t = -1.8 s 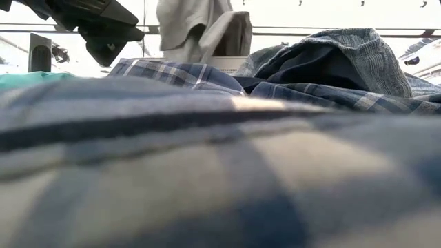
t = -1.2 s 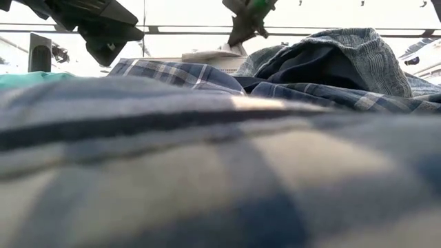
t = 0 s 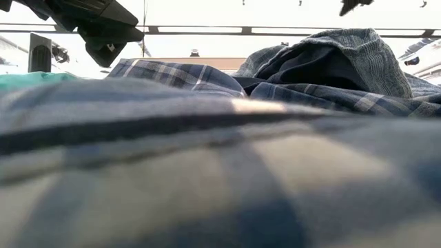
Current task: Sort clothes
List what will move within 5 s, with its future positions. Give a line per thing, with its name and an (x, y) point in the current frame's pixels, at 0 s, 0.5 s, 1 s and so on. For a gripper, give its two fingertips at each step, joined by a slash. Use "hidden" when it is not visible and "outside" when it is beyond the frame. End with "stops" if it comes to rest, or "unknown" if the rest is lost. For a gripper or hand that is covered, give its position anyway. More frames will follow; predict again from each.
grey patterned garment: (338, 72) (338, 72) (325, 60) (304, 47) (235, 40) (211, 47) (203, 59) (196, 69) stops
dark navy garment: (307, 77) (307, 77) (305, 76) (302, 76) (296, 75) stops
robot's left gripper: (142, 36)/(136, 24) (142, 36)/(136, 24) (142, 37)/(137, 24) (142, 36)/(137, 24) (143, 35)/(138, 22) (143, 35)/(137, 23) (143, 35)/(137, 22) (143, 35)/(137, 22) (145, 30)/(140, 17) (140, 47)/(135, 36) (129, 89)/(128, 86)
robot's right gripper: (344, 4)/(342, 16) (361, 82)/(354, 87) (335, 160)/(334, 159) outside outside outside (231, 40)/(231, 40) (247, 69)/(251, 72) (281, 2)/(284, 11) outside/(351, 2) (330, 88)/(334, 89)

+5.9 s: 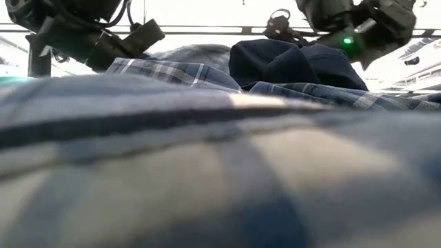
grey patterned garment: (196, 68) (195, 62) (192, 31) (176, 52) (176, 56) (176, 59) (176, 63) (188, 67) (200, 70) (207, 72) (207, 72)
beige laundry basket: (207, 112) (189, 112) (189, 112) (189, 112) (189, 112) (189, 112) (189, 112) (206, 112) (223, 112) (233, 112) (238, 112)
robot's left gripper: (181, 99)/(181, 99) (199, 68)/(199, 68) (200, 1)/(200, 1) (161, 33)/(161, 33) (150, 35)/(150, 35) (130, 17)/(130, 17) (122, 19)/(122, 19) (117, 21)/(117, 21) (124, 26)/(124, 26) (129, 35)/(129, 35) (127, 24)/(127, 23)
robot's right gripper: (234, 92)/(235, 92) (192, 47)/(192, 47) outside (215, 44)/(215, 44) (216, 40)/(216, 40) (201, 21)/(201, 21) (190, 88)/(190, 88) (231, 142)/(231, 142) (249, 114)/(249, 114) (251, 75)/(251, 75) (230, 133)/(230, 133)

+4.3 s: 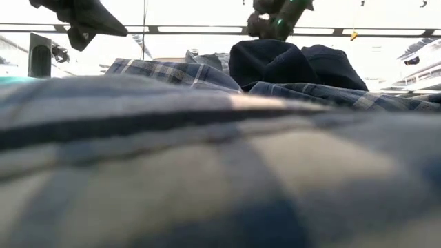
teal garment: (31, 96) (31, 96) (31, 96) (31, 96) (31, 96) (31, 96) (31, 96) (36, 95) (63, 66) (131, 40) (171, 33)
dark navy garment: (295, 74) (295, 74) (295, 74) (295, 74) (295, 74) (295, 74) (295, 74) (301, 74) (311, 73) stops
beige laundry basket: (233, 112) (233, 112) (245, 112) (252, 112) stops
robot's left gripper: (128, 33)/(128, 32) (128, 33)/(128, 33) (131, 15)/(131, 15) (135, 22)/(135, 22) (136, 26)/(136, 23) (132, 33)/(134, 19) (61, 89)/(63, 83) (24, 140)/(24, 139) (123, 1)/(124, 0) outside outside
robot's right gripper: (254, 74)/(254, 74) (232, 107)/(232, 107) (248, 144)/(248, 144) (267, 76)/(267, 76) (319, 20)/(319, 20) (353, 59)/(353, 59) (350, 84)/(350, 84) (345, 76)/(345, 76) (341, 69)/(341, 69) (337, 61)/(337, 61) (337, 62)/(337, 63)

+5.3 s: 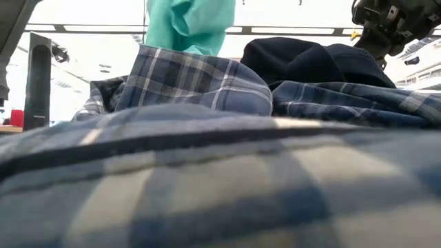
teal garment: (189, 31) (201, 49) (210, 63) (210, 63) (210, 63) (204, 67) (195, 69) hidden hidden hidden hidden
robot's left gripper: outside (236, 5)/(236, 5) (251, 98)/(254, 95) (237, 83)/(242, 78) (203, 59)/(207, 56) (209, 107)/(209, 107) (216, 121)/(216, 121) (205, 154)/(205, 154) (227, 95)/(227, 95) (219, 40)/(219, 40) outside
robot's right gripper: (336, 68)/(336, 68) (336, 71)/(336, 71) (336, 70)/(336, 70) (336, 71)/(336, 71) (336, 71)/(336, 71) (335, 70)/(335, 70) (334, 70)/(333, 70) (333, 69)/(333, 70) (333, 69)/(333, 70) (339, 74)/(339, 75) (343, 87)/(342, 88)

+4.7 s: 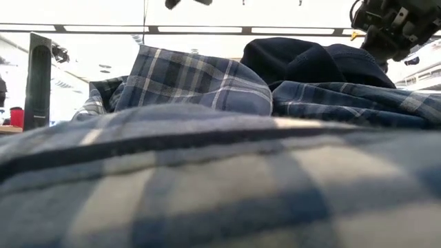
small grey sock: hidden hidden hidden hidden (312, 38) (289, 40) (250, 45) hidden hidden hidden hidden
robot's left gripper: (212, 6)/(212, 6) outside (135, 33)/(135, 33) (130, 38)/(130, 38) stops
robot's right gripper: (341, 73)/(340, 74) (358, 107)/(357, 107) (390, 115)/(389, 115) (404, 132)/(386, 139) (370, 117)/(369, 117) outside (256, 30)/(256, 30) (267, 25)/(271, 29) (302, 3)/(297, 16) (305, 97)/(300, 102) (308, 122)/(303, 125)

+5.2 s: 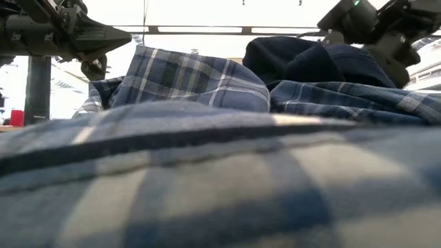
dark navy garment: (314, 73) (296, 63) (230, 31) (250, 57) hidden hidden hidden hidden hidden hidden hidden
blue plaid garment: (225, 161) (225, 161) (225, 161) (225, 161) (225, 161) (225, 161) (225, 161) (225, 161) (225, 161) (203, 160) (176, 145)
beige laundry basket: (252, 112) (252, 112) (252, 112) (252, 112) (252, 112) (259, 112) stops
robot's left gripper: (130, 36)/(130, 36) (130, 37)/(130, 37) (130, 39)/(130, 39) (130, 38)/(130, 38) (130, 39)/(130, 39) (130, 40)/(130, 40) (130, 40)/(130, 40) (130, 40)/(130, 40) (130, 41)/(130, 41) (130, 43)/(130, 43) (130, 48)/(130, 48)
robot's right gripper: (305, 135)/(300, 138) (241, 22)/(241, 23) outside (231, 24)/(231, 24) (225, 127)/(231, 129) (226, 114)/(234, 119) (256, 13)/(261, 23) (288, 29)/(289, 40) (238, 104)/(236, 111) (168, 185)/(170, 183) (169, 64)/(169, 64)

